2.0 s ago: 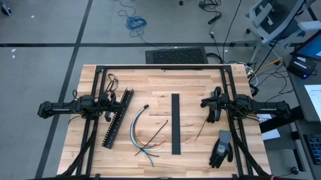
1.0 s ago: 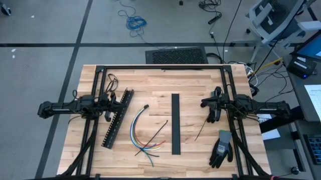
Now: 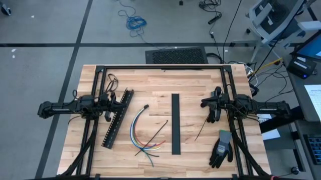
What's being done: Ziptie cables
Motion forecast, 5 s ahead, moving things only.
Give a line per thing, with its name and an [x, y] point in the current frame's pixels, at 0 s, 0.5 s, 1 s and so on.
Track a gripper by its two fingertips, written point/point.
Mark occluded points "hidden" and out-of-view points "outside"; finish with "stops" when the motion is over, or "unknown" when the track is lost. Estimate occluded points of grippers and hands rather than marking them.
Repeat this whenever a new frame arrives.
robot's left gripper: [128, 107]/[128, 107] [128, 107]/[128, 107] [128, 107]/[128, 107] [128, 107]/[128, 107] [128, 106]/[128, 106] [125, 100]/[125, 100] [137, 94]/[137, 94] [148, 85]/[148, 85] [150, 79]/[150, 79] [151, 115]/[151, 115] [152, 123]/[154, 127]
robot's right gripper: [201, 100]/[201, 100] [201, 100]/[201, 100] [201, 100]/[201, 100] [201, 100]/[201, 100] [201, 100]/[201, 100] [201, 100]/[201, 100] [201, 100]/[201, 100] [201, 100]/[201, 100] [216, 87]/[216, 87] [198, 106]/[198, 105] [207, 111]/[208, 107]

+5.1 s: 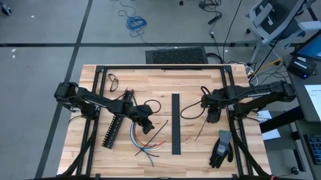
black zip tie: [152, 138] [152, 138] [152, 138] [151, 138] [152, 130] [159, 118] [168, 109] [168, 108] [167, 105] [165, 102] [167, 105]
robot's left gripper: [152, 125]/[154, 129] [153, 130]/[158, 134] [154, 132]/[158, 136] [155, 132]/[155, 132] [158, 123]/[158, 123] [164, 104]/[164, 104] [172, 105]/[172, 105] [172, 105]/[172, 105] [170, 100]/[170, 100] [164, 95]/[164, 95] [173, 99]/[173, 99]
robot's right gripper: [209, 112]/[210, 108] [212, 115]/[213, 110] [212, 115]/[213, 110] [211, 115]/[212, 110] [193, 111]/[195, 106] [191, 94]/[190, 92] [176, 95]/[176, 92] [176, 94]/[176, 91] [175, 97]/[175, 94] [175, 94]/[176, 92] [176, 92]/[176, 89]

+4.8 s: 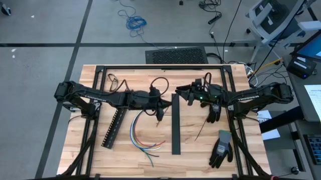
robot's left gripper: [173, 102]/[173, 102] [169, 96]/[169, 96] [167, 102]/[167, 102] stops
robot's right gripper: [176, 90]/[176, 88] [176, 91]/[176, 87] [171, 89]/[172, 86] [169, 87]/[169, 84] stops

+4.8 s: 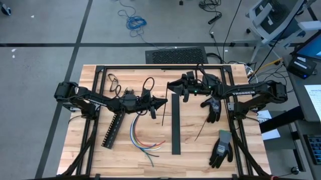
robot's left gripper: [168, 100]/[168, 100] [168, 100]/[168, 100] [168, 100]/[168, 100] [168, 100]/[168, 100] [168, 99]/[168, 99] [168, 98]/[168, 99] [156, 91]/[157, 98] [155, 102]/[155, 107] [161, 110]/[160, 114] [162, 115]/[161, 120] [162, 114]/[162, 114]
robot's right gripper: [167, 86]/[168, 84] [167, 86]/[167, 85] [166, 86]/[166, 85] [165, 87]/[165, 86] [166, 85]/[166, 84] [166, 85]/[166, 85] [169, 85]/[169, 85] [169, 77]/[169, 77] stops

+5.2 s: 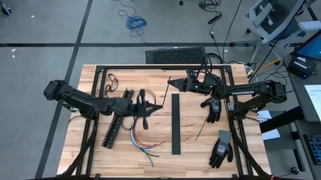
robot's left gripper: [163, 106]/[163, 106] [165, 102]/[165, 102] [169, 106]/[169, 106] [169, 104]/[169, 104] [169, 101]/[169, 101] [169, 100]/[169, 100] [169, 99]/[169, 99] stops
robot's right gripper: [168, 82]/[168, 82] [167, 85]/[167, 85] [165, 90]/[165, 90] [165, 91]/[165, 91] [165, 90]/[165, 90] [166, 89]/[166, 89] [166, 90]/[166, 90] [165, 89]/[165, 89] [165, 90]/[165, 90] [165, 93]/[165, 93] [165, 93]/[165, 93]

